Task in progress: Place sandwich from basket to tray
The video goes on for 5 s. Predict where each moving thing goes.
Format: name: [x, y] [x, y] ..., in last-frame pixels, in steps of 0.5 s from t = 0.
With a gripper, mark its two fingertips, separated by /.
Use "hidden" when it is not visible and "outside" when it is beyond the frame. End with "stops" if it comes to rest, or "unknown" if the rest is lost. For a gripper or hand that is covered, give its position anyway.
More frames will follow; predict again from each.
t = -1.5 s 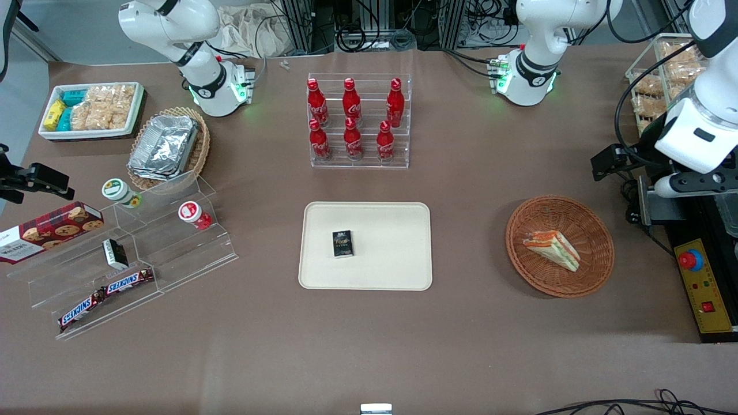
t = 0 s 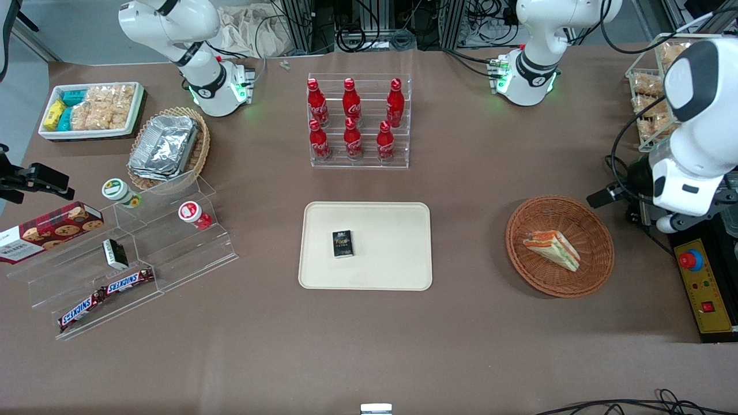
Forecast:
wedge sandwich: [553, 249] [553, 249] [553, 249] [553, 249] [557, 247] [556, 235] [522, 218] [459, 229] [424, 240] [420, 244] [417, 244]
gripper: [595, 210]/[629, 192] [575, 237]/[599, 214] [559, 252]/[575, 226] [552, 256]/[567, 230] [552, 255]/[559, 241] [565, 239]/[569, 233] [512, 206]/[518, 204] [437, 213]/[443, 213] [422, 231]/[428, 232] [414, 238]/[419, 238] [408, 239]/[428, 240]

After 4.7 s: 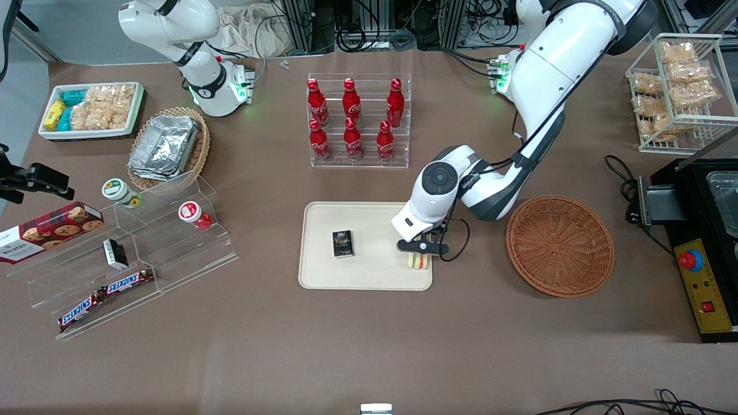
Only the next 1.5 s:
gripper: [414, 238]/[420, 238] [404, 241]/[431, 243] [439, 232]/[475, 229] [517, 209]/[559, 208]

